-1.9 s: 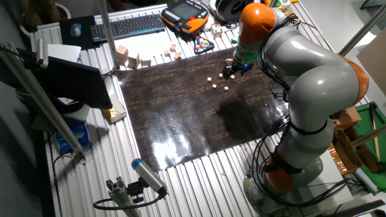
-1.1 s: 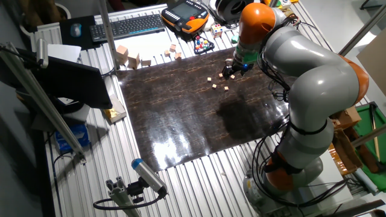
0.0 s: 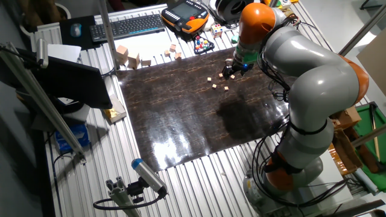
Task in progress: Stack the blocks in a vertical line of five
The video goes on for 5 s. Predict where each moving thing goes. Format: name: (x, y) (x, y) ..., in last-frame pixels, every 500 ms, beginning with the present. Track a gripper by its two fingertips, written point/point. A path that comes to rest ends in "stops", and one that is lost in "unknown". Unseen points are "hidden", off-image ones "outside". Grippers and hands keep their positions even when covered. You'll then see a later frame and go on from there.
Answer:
gripper: (226, 78)/(241, 74) (228, 78)/(238, 76) (232, 77)/(233, 77) (230, 77)/(230, 77) (227, 77)/(227, 77) (224, 77)/(224, 77) (221, 77)/(221, 77) (220, 78)/(220, 78) (217, 79)/(217, 79) stops

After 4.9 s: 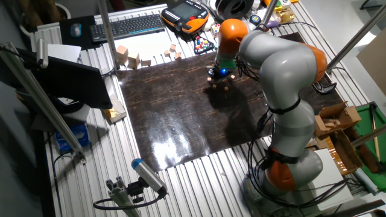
gripper: (215, 80)/(215, 80) (214, 80)/(214, 80) (214, 80)/(214, 80) (212, 79)/(212, 79) (207, 78)/(211, 78) stops

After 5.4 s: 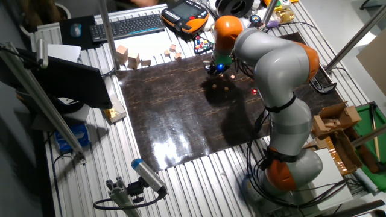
small wooden cube: (213, 74) (216, 72) (218, 72) (220, 72) stops
gripper: (211, 75)/(214, 75) (213, 73)/(216, 73) (214, 73)/(217, 72) (217, 73)/(220, 73) stops

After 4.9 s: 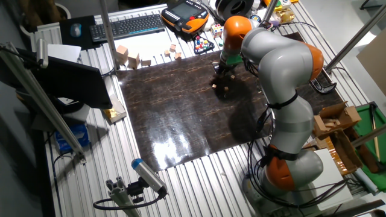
small wooden cube: (214, 86) (214, 86) (214, 86) (214, 86) (214, 86) (214, 86) (214, 86) (214, 86) (215, 85) (217, 81) (220, 76)
gripper: (218, 74)/(222, 73) (218, 74)/(223, 73) (219, 73)/(224, 72) (217, 75)/(222, 75) (213, 78)/(219, 78) (211, 82)/(217, 83) (210, 84)/(217, 86) (210, 86)/(216, 87) (211, 86)/(214, 87) (213, 83)/(216, 83) (216, 76)/(219, 77)

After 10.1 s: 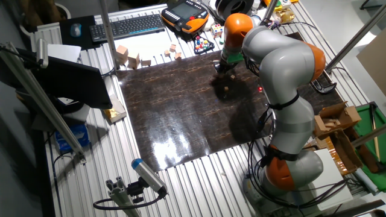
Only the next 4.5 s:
gripper: (219, 73)/(223, 72) (219, 73)/(223, 72) (219, 73)/(225, 72) (221, 78)/(226, 78) (222, 83)/(227, 83) (222, 87)/(228, 86) stops

